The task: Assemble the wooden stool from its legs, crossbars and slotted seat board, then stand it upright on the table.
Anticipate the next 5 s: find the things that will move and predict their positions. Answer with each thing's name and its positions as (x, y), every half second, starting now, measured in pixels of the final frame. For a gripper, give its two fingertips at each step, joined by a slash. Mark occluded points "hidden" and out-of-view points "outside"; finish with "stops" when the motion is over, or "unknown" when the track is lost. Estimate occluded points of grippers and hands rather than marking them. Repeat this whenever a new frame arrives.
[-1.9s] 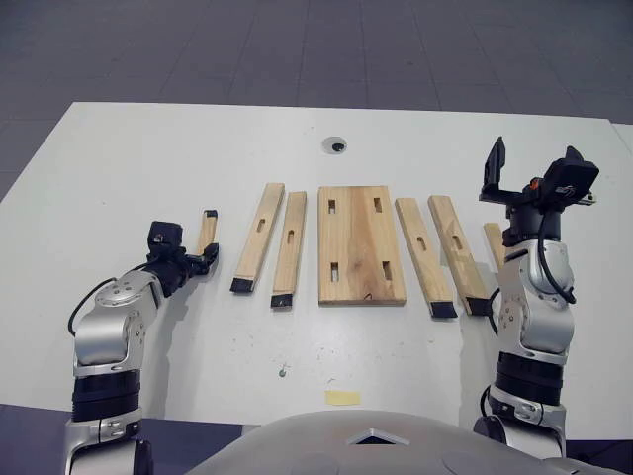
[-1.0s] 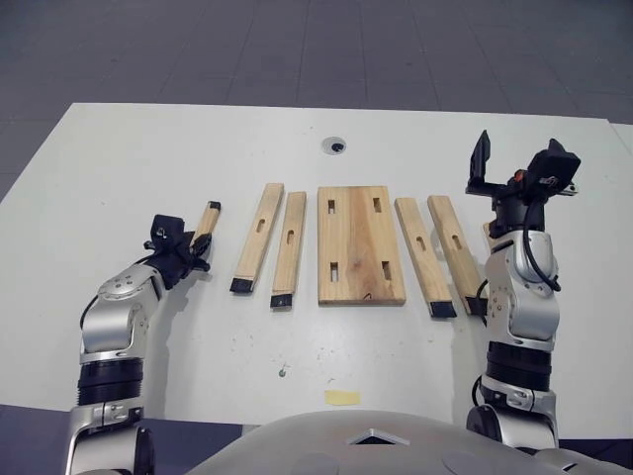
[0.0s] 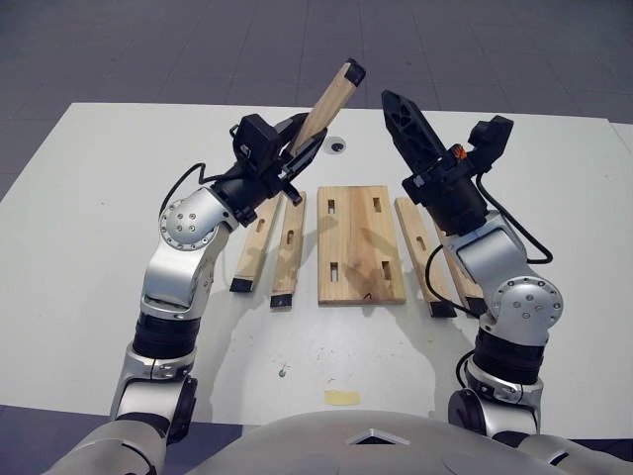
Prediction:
short wooden crossbar: (322, 112) (334, 129) (346, 146) (363, 163) (398, 184) (434, 205) (453, 218) (449, 216) (443, 212) (439, 211) (438, 211)
left gripper: (308, 114)/(327, 129) (320, 129)/(338, 145) (332, 143)/(349, 160) (334, 152)/(353, 170) (293, 133)/(328, 153) (252, 115)/(304, 136) (229, 107)/(289, 128) (235, 112)/(293, 134) (244, 119)/(299, 141) (249, 123)/(304, 144) (251, 131)/(304, 149)
right gripper: (385, 91)/(405, 101) (376, 101)/(397, 109) (368, 110)/(388, 118) (368, 123)/(388, 130) (403, 149)/(421, 154) (438, 175)/(455, 178) (455, 190)/(474, 191) (444, 194)/(468, 195) (440, 153)/(476, 151) (443, 66)/(498, 63) (429, 57)/(492, 52)

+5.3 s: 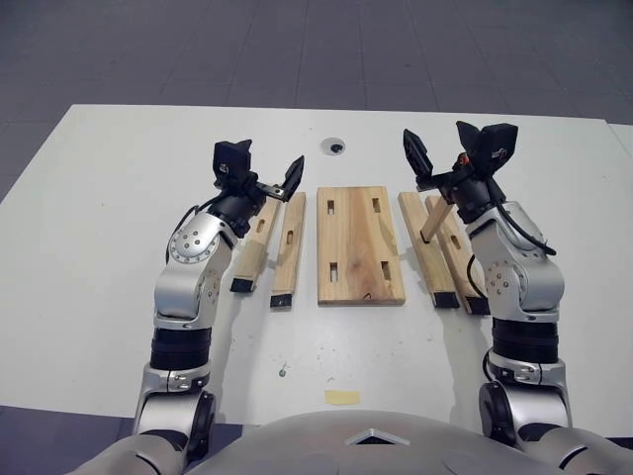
short wooden crossbar: (439, 212) (438, 214) (436, 214) (437, 215) (450, 213) (466, 174) (433, 142) (404, 145) (392, 156) (374, 150) (347, 136)
slotted wooden leg: (428, 248) (428, 248) (427, 248) (423, 245) (427, 237) (437, 195) (382, 151) (344, 149) (335, 160) (313, 141) (280, 107)
left gripper: (251, 140)/(304, 155) (236, 130)/(293, 142) (229, 143)/(285, 154) (231, 150)/(285, 162) (232, 154)/(286, 167) (235, 137)/(289, 145) (284, 94)/(325, 85) (304, 82)/(337, 70) (302, 87)/(328, 82) (284, 69)/(305, 64) (252, 40)/(272, 30)
right gripper: (405, 130)/(458, 122) (444, 107)/(504, 107) (415, 225)/(461, 225) (409, 257)/(447, 255) (421, 261)/(451, 259) (428, 225)/(458, 223) (385, 199)/(417, 185) (354, 202)/(387, 181) (348, 211)/(379, 189) (365, 232)/(400, 206) (396, 266)/(437, 236)

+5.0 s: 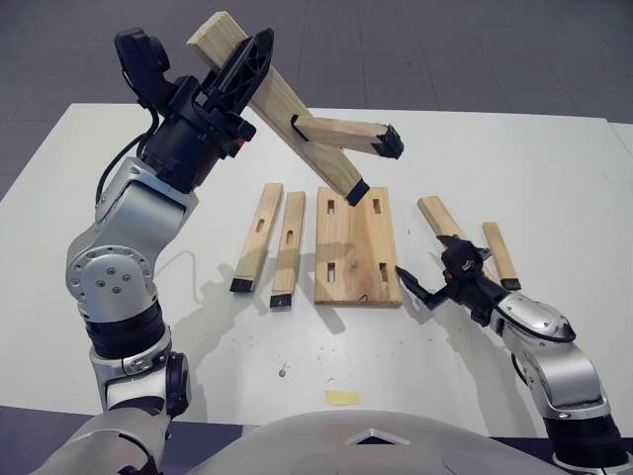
short wooden crossbar: (347, 136) (340, 162) (292, 213) (287, 216) (295, 216) (301, 225) (303, 246) (326, 247) (346, 242) stops
slotted wooden leg: (280, 107) (278, 135) (244, 202) (241, 205) (244, 203) (247, 208) (250, 222) (282, 213) (295, 207) stops
slotted wooden leg: (258, 237) (256, 237) (256, 237) (256, 236) (254, 236) (253, 236) (253, 237) (253, 235) (250, 234) stops
slotted wooden leg: (289, 248) (279, 246) stops
slotted wooden seat board: (356, 245) (334, 249) (334, 249) (334, 249) (332, 249) (331, 251) (331, 254) (349, 257) (361, 249) stops
left gripper: (252, 40)/(272, 30) (255, 71)/(273, 64) (217, 151)/(234, 147) (218, 155)/(234, 151) (225, 153)/(242, 150) (232, 158)/(250, 158) (238, 176)/(255, 180) (281, 157)/(300, 165) (301, 78)/(335, 95) (260, 151)/(297, 167) (220, 224)/(259, 239)
right gripper: (396, 266)/(437, 236) (363, 264)/(401, 232) (392, 237)/(439, 217) (389, 236)/(438, 215) (393, 231)/(444, 213) (397, 227)/(450, 212) (401, 225)/(456, 212) (392, 218)/(447, 204) (385, 218)/(438, 205) stops

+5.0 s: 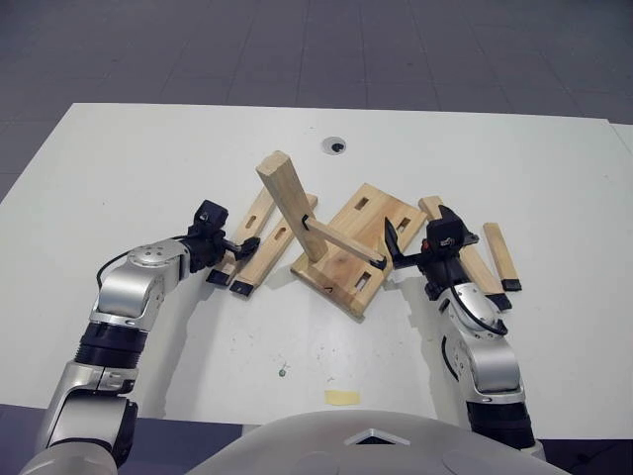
short wooden crossbar: (344, 242) (344, 242) (344, 242) (347, 244) (379, 254) (384, 255) (387, 256) (391, 256) (403, 256) (408, 255) (409, 257)
slotted wooden leg: (293, 207) (293, 207) (293, 207) (295, 208) (318, 227) (322, 229) (324, 231) (328, 232) (339, 236) (344, 237) (344, 239)
slotted wooden leg: (245, 234) (238, 236) (232, 164) (334, 106) (365, 134) (368, 136) (387, 135) (437, 127) (486, 137) (471, 147) (472, 146)
slotted wooden seat board: (360, 249) (360, 249) (360, 249) (360, 249) (372, 252) (374, 253) (375, 253) (377, 253) (382, 253) stops
left gripper: (220, 224)/(259, 239) (220, 237)/(238, 254) (215, 180)/(237, 192) (291, 131)/(311, 156) (321, 153)/(338, 180) (324, 156)/(341, 182) (295, 129)/(321, 159) (278, 118)/(302, 165) (343, 181)/(335, 251) (359, 179)/(359, 239) (371, 195)/(372, 237)
right gripper: (386, 217)/(440, 205) (389, 215)/(444, 204) (400, 199)/(456, 195) (421, 60)/(418, 99) (380, 76)/(390, 103) (385, 108)/(397, 115) (401, 106)/(414, 113) (458, 99)/(470, 107) (508, 110)/(520, 117) (494, 120)/(507, 127) (497, 119)/(510, 126)

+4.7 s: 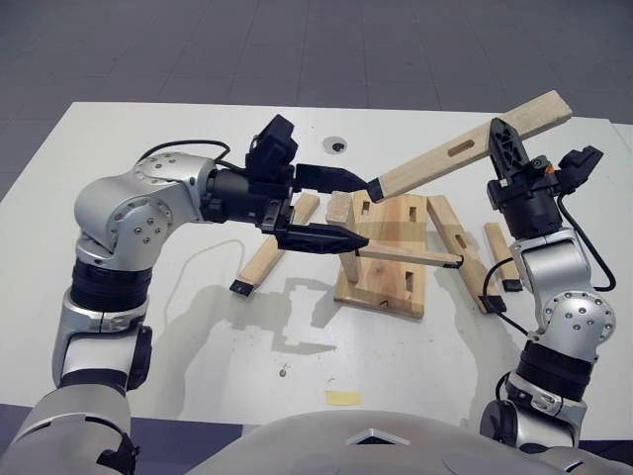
short wooden crossbar: (408, 255) (409, 257) (408, 223) (402, 195) (401, 189) (398, 187) (397, 186) (396, 185) (395, 184) (386, 183) (386, 179)
slotted wooden leg: (344, 237) (343, 240) (350, 221) (353, 205) (354, 202) (354, 200) (354, 199) (353, 198) (352, 197) (341, 194) (338, 193)
slotted wooden leg: (471, 145) (473, 146) (497, 120) (486, 128) (462, 155) (450, 156) (447, 155) (445, 155) (443, 155) (434, 156) (436, 148)
slotted wooden seat board: (384, 252) (383, 254) (376, 230) (365, 213) (363, 210) (361, 208) (360, 207) (358, 205) (356, 204) (347, 202) (347, 202)
left gripper: (367, 185)/(369, 241) (373, 202)/(375, 235) (374, 177)/(384, 210) (373, 155)/(388, 184) (373, 150)/(391, 177) (373, 148)/(392, 176) (373, 147)/(391, 175) (372, 146)/(390, 174) (372, 145)/(390, 173) (342, 174)/(378, 208) (330, 172)/(373, 212)
right gripper: (494, 119)/(507, 126) (498, 120)/(511, 127) (506, 97)/(531, 105) (484, 109)/(514, 114) (455, 139)/(484, 140) (440, 141)/(468, 141) (437, 140)/(464, 140) (437, 141)/(464, 140) (436, 142)/(463, 141) (427, 142)/(455, 141) (428, 135)/(457, 132)

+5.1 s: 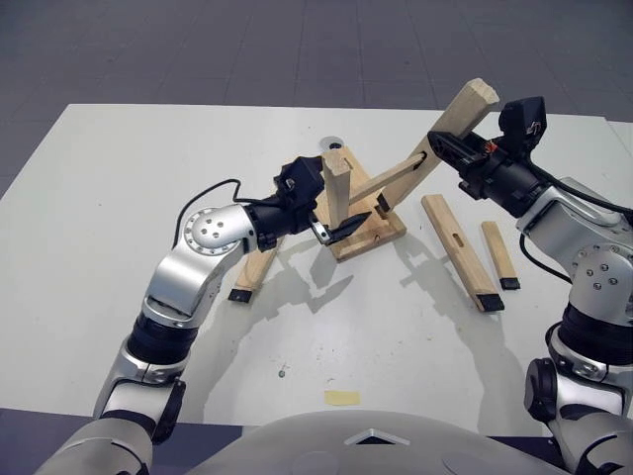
short wooden crossbar: (387, 178) (387, 183) (387, 186) (377, 187) (378, 186) (382, 183) (379, 182) (382, 183) (402, 181) (426, 181) (427, 173)
slotted wooden leg: (338, 193) (339, 195) (338, 195) (331, 193) (333, 191) (337, 190) (334, 191) (337, 189) (367, 200) (416, 208) (445, 196)
slotted wooden leg: (437, 146) (437, 154) (437, 162) (420, 166) (423, 163) (427, 159) (421, 158) (426, 159) (437, 154) (443, 147) (428, 131)
slotted wooden leg: (266, 247) (266, 247) (266, 247) (266, 247) (266, 247) (266, 247) (266, 247) (266, 247) (264, 251) (254, 262) (251, 265)
slotted wooden seat board: (347, 202) (347, 202) (347, 202) (343, 202) (343, 201) (346, 200) (344, 199) (347, 199) (355, 205) (362, 215) (361, 215)
left gripper: (328, 170)/(372, 212) (316, 136)/(354, 194) (321, 142)/(357, 198) (327, 142)/(364, 198) (328, 140)/(365, 196) (315, 82)/(364, 136) (306, 63)/(362, 100) (298, 65)/(352, 97) (316, 135)/(359, 176) (336, 145)/(377, 186) (308, 134)/(354, 170)
right gripper: (428, 133)/(458, 130) (428, 142)/(459, 138) (430, 149)/(458, 146) (412, 155)/(441, 151) (411, 158)/(442, 154) (459, 37)/(507, 34) (390, 150)/(438, 144) (442, 93)/(489, 101) (515, 42)/(555, 66) (463, 78)/(504, 59) (437, 147)/(498, 107)

